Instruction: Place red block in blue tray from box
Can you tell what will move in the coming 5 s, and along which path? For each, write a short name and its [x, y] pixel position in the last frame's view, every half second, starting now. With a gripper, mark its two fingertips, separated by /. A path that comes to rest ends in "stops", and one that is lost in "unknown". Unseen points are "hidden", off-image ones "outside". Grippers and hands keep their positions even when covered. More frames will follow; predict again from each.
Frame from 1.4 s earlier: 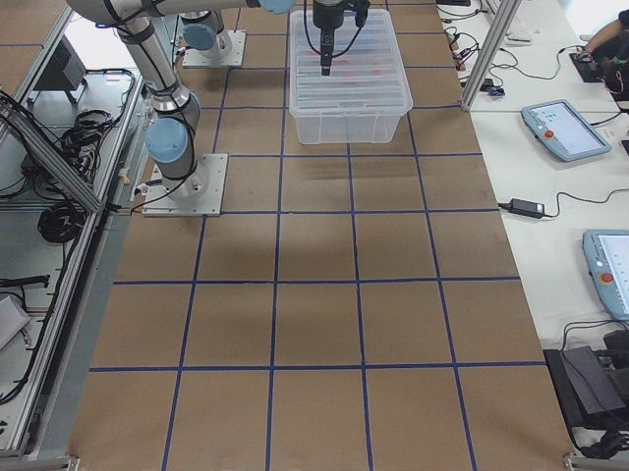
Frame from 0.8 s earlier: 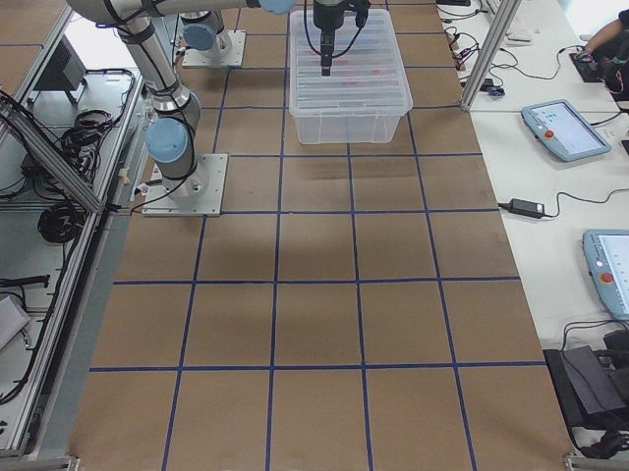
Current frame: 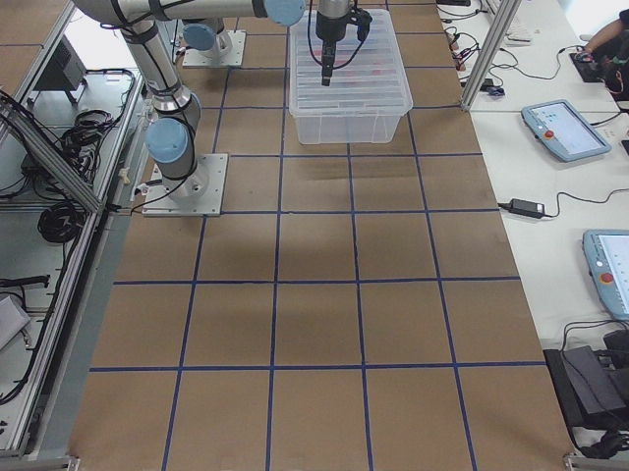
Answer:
clear plastic box lid: [348, 59] [348, 59] [348, 59] [348, 60] [348, 61] [348, 64] [349, 70] [350, 76] [350, 84] [350, 91] [349, 97]
robot's left gripper: outside outside outside outside outside outside outside outside outside outside outside/[344, 9]
robot's right gripper: [330, 69]/[328, 89] [346, 88]/[345, 108] [354, 102]/[353, 121] [356, 107]/[355, 127] [356, 110]/[356, 129] [358, 115]/[358, 135] [361, 125]/[360, 145] [362, 132]/[363, 152] [362, 140]/[364, 161] [362, 148]/[365, 170] [361, 158]/[365, 181]

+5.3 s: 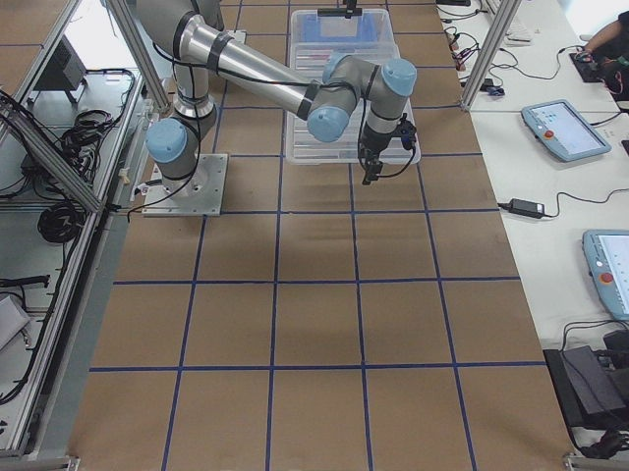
robot's left gripper: [344, 6]/[347, 19] [344, 26]/[348, 39] [344, 35]/[347, 48] [343, 40]/[347, 52] [340, 51]/[345, 63] [338, 58]/[342, 66] [341, 57]/[344, 61] [345, 38]/[347, 42] [348, 6]/[350, 10] outside [344, 15]/[344, 19]
robot's right gripper: [361, 161]/[366, 184] [362, 165]/[367, 188] [362, 162]/[367, 185] [360, 153]/[365, 176] [349, 131]/[353, 154] [341, 125]/[345, 148] [336, 122]/[340, 145] [335, 121]/[339, 144] [335, 123]/[339, 147] [343, 134]/[347, 157] [347, 144]/[350, 168]

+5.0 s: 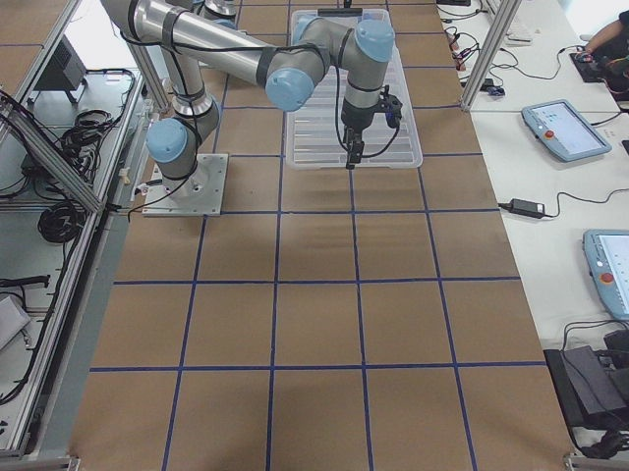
clear plastic box lid: [349, 104] [349, 104] [349, 104] [349, 104] [349, 103] [349, 99] [349, 89] [350, 79] [350, 72] [349, 66] [349, 60]
robot's left gripper: [344, 15]/[344, 18] [344, 11]/[343, 19] outside outside outside outside outside outside stops
robot's right gripper: [346, 144]/[349, 168] [353, 154]/[356, 178] [352, 168]/[355, 193] [351, 172]/[354, 197] [352, 174]/[352, 198] [352, 168]/[351, 192] [353, 157]/[351, 180] [353, 143]/[350, 163] [354, 127]/[349, 146] [353, 118]/[348, 136] [354, 114]/[349, 132]

